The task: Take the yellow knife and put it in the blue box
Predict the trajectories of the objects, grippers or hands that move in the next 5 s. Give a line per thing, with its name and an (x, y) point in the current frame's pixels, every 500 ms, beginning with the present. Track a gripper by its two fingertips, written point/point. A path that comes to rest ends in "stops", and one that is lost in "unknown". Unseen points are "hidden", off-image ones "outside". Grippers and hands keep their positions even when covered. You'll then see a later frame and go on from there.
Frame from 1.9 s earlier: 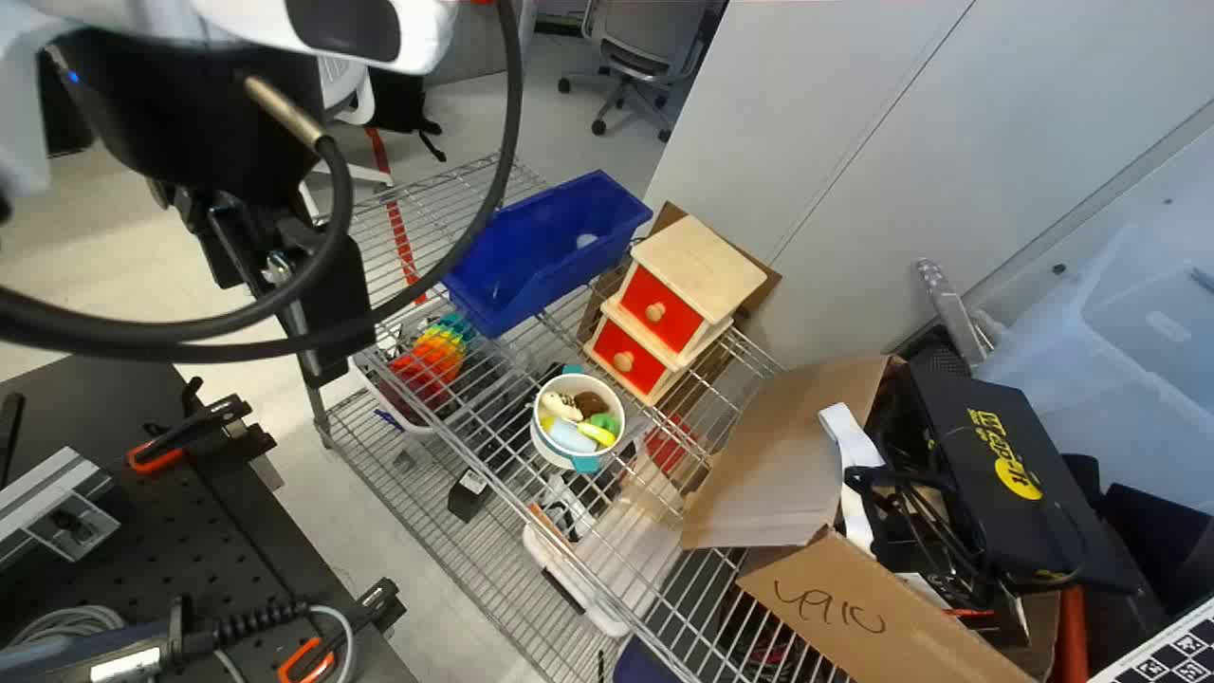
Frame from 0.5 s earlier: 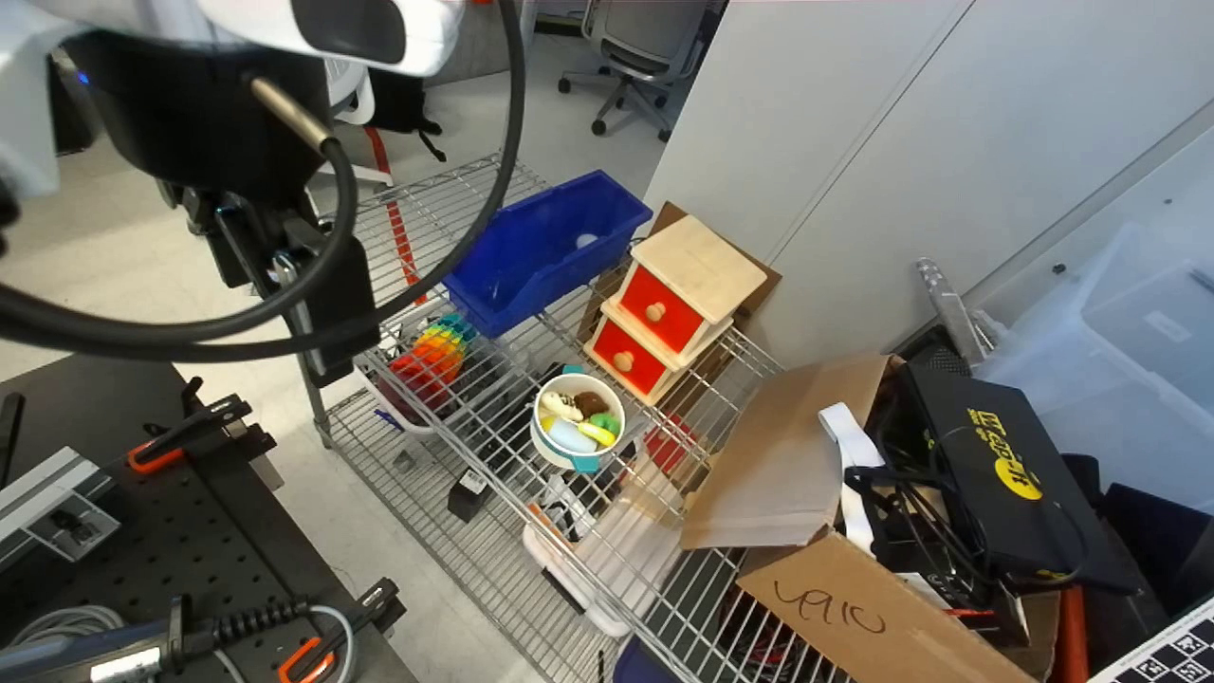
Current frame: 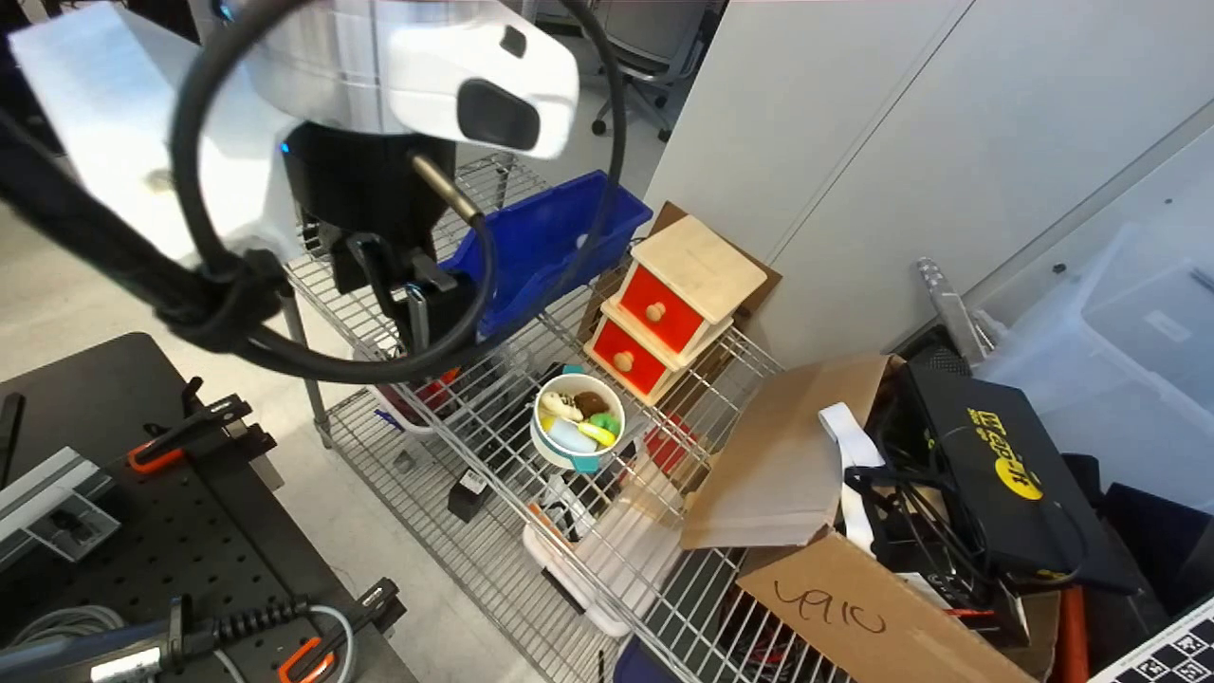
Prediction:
gripper: (425, 377)/(358, 293) (523, 386)/(464, 313) (560, 399)/(506, 333) (559, 400)/(504, 334) (554, 444)/(509, 378) (557, 441)/(524, 377) (548, 436)/(514, 372) (548, 440)/(513, 376) (564, 460)/(518, 402) (589, 460)/(538, 409) (580, 469)/(540, 416)

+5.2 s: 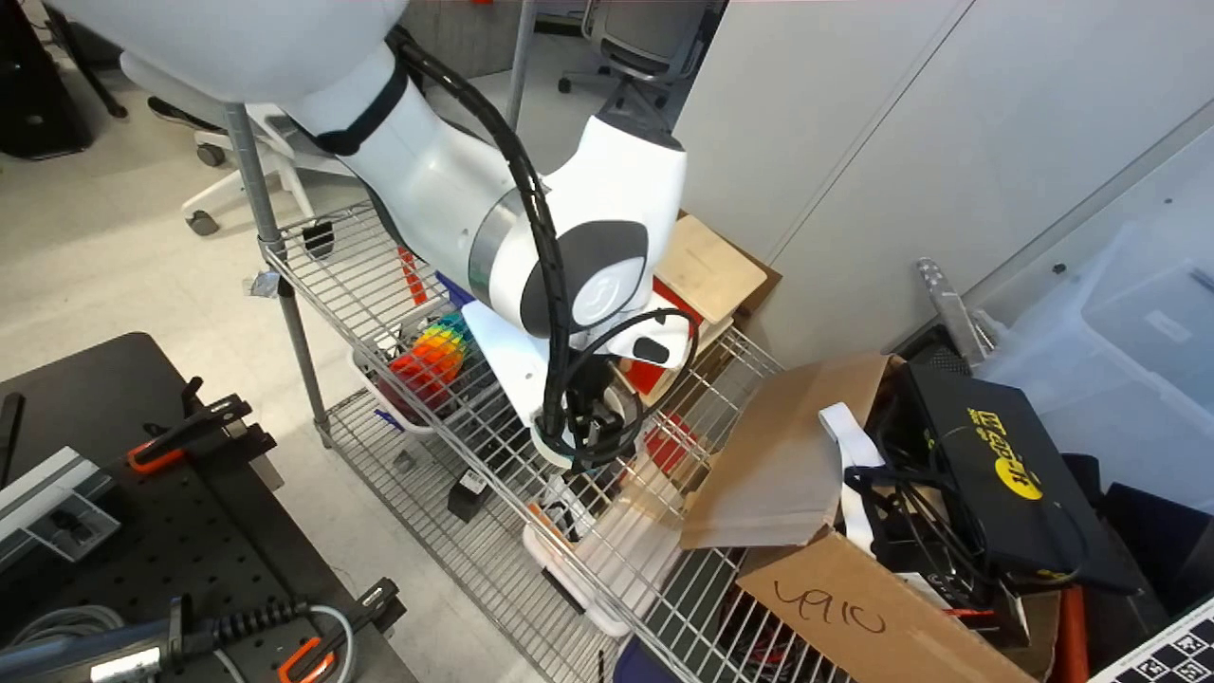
gripper: (578, 470)/(542, 415) (563, 448)/(528, 391) (567, 441)/(522, 387) (573, 431)/(526, 378) (573, 431)/(526, 378) (573, 431)/(526, 378) (573, 431)/(526, 378) (582, 434)/(533, 384) (611, 438)/(566, 392) (601, 440)/(561, 393) (601, 442)/(564, 394)

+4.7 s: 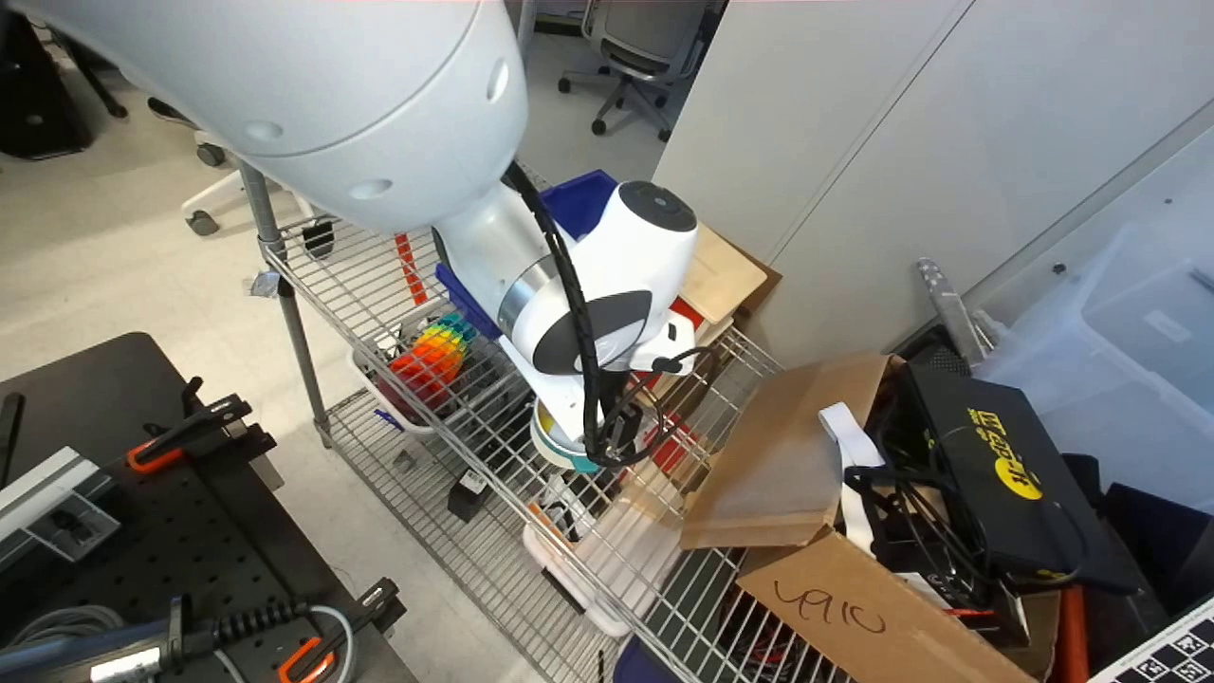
gripper: (600, 443)/(562, 395) (600, 440)/(566, 390) (600, 429)/(574, 376) (592, 442)/(572, 387) (597, 464)/(582, 406) (593, 462)/(581, 409) (592, 462)/(579, 404) (596, 448)/(584, 390) (601, 437)/(587, 380) (591, 441)/(580, 395) (586, 427)/(582, 414)

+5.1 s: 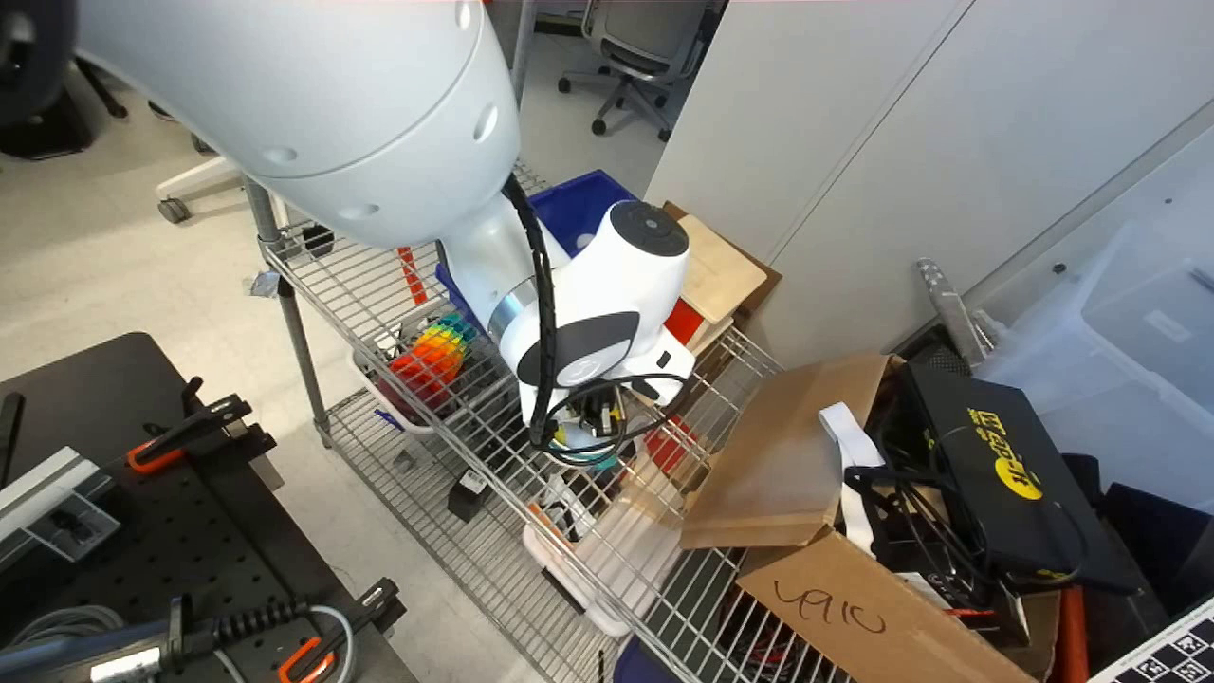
yellow-handled toy knife: (592, 421) (593, 420) (596, 402) (599, 378) (598, 359) (562, 323) (524, 291) (504, 266) (517, 255) (531, 262) (520, 263)
gripper: (585, 426)/(583, 415) (586, 424)/(584, 415) (596, 404)/(594, 395) (602, 384)/(599, 375) (604, 361)/(601, 352) (569, 327)/(564, 318) (523, 294)/(517, 286) (500, 269)/(493, 261) (512, 260)/(506, 252) (543, 264)/(537, 257) (528, 261)/(522, 254)

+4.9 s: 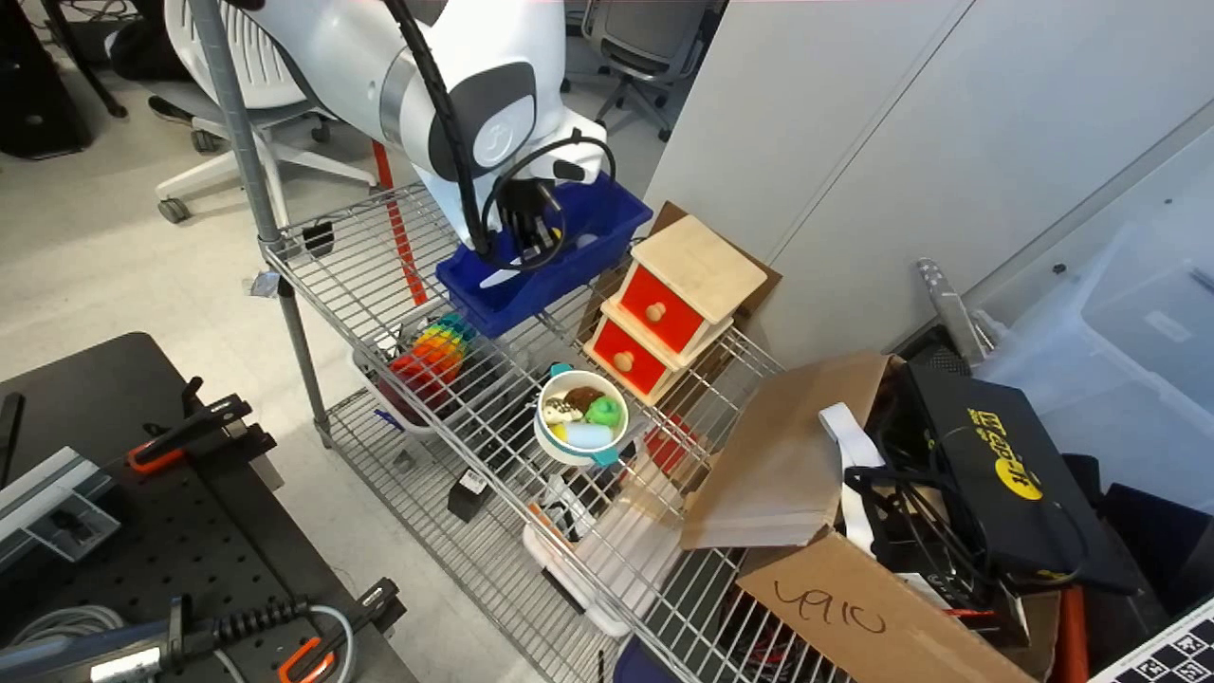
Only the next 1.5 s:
yellow-handled toy knife: (522, 260) (506, 279) stops
gripper: (528, 262)/(523, 255) (537, 268)/(518, 243) (545, 274)/(512, 231) (536, 308)/(501, 265)

